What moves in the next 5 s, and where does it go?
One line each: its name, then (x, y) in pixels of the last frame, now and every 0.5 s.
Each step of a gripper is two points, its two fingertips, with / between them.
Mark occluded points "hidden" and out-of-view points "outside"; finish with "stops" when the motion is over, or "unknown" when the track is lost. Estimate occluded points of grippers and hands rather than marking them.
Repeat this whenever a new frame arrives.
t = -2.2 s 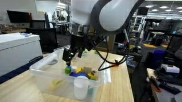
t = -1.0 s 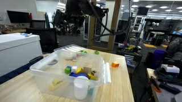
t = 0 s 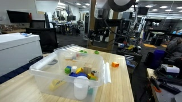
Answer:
orange block: (115, 65) (115, 65) (115, 65) (115, 65) (115, 65) (114, 63) (112, 56) (105, 45) (94, 40) (83, 55) (75, 71)
gripper: (103, 43)/(93, 44) (115, 53)/(105, 56) (123, 59)/(113, 62) (123, 61)/(113, 63) (119, 62)/(111, 64) (117, 64)/(112, 65) (115, 57)/(110, 58) (108, 44)/(103, 44) (97, 38)/(91, 38) (84, 50)/(77, 53) (81, 61)/(72, 68)

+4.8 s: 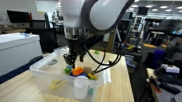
orange block: (78, 71) (71, 71) (65, 71) stops
gripper: (81, 61)/(74, 65) (78, 53)/(66, 60) (85, 34)/(74, 37) (101, 34)/(92, 35) (111, 35)/(103, 34) (108, 38)/(100, 37) (103, 42)/(95, 42) (101, 45)/(94, 45) (101, 45)/(94, 45) (99, 48)/(92, 49) (101, 51)/(94, 52)

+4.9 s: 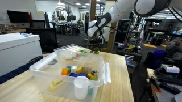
rounded green block: (97, 52) (97, 52) (96, 49) (95, 45) (89, 38) (73, 35) (65, 31) (71, 38) (74, 45) (74, 49) (75, 55)
gripper: (100, 51)/(93, 52) (100, 51)/(95, 52) (99, 52)/(96, 52) (97, 46)/(94, 46) (90, 36)/(87, 36) (72, 33)/(69, 33) (62, 25)/(58, 26) (69, 37)/(67, 39) (72, 44)/(71, 46) (70, 47)/(69, 49) (72, 54)/(72, 57)

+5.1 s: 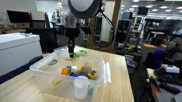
rounded green block: (75, 56) (75, 56) (73, 63) (70, 70) stops
gripper: (72, 54)/(72, 57) (72, 54)/(72, 57) (72, 53)/(72, 58) (72, 51)/(71, 58) (70, 44)/(67, 49) (81, 37)/(75, 39) (87, 41)/(79, 42) (91, 46)/(83, 47) (89, 50)/(82, 51) (90, 50)/(83, 51) (90, 49)/(83, 50)

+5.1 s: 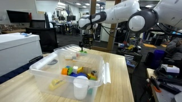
gripper: (90, 50)/(83, 51) (87, 51)/(80, 52) (87, 50)/(80, 51) (88, 51)/(81, 52) (88, 51)/(81, 53) (83, 49)/(76, 51) (83, 50)/(76, 51) (80, 52)/(73, 53) (83, 53)/(77, 54) (85, 52)/(79, 53) (79, 49)/(72, 50)

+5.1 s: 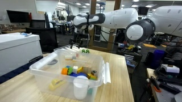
gripper: (79, 49)/(72, 49) (84, 47)/(76, 47) (87, 49)/(80, 48) (89, 49)/(82, 48) (93, 51)/(86, 50) (95, 45)/(88, 45) (99, 42)/(93, 44) (94, 43)/(90, 47) (93, 42)/(93, 46) (88, 45)/(87, 49) (86, 43)/(85, 47)

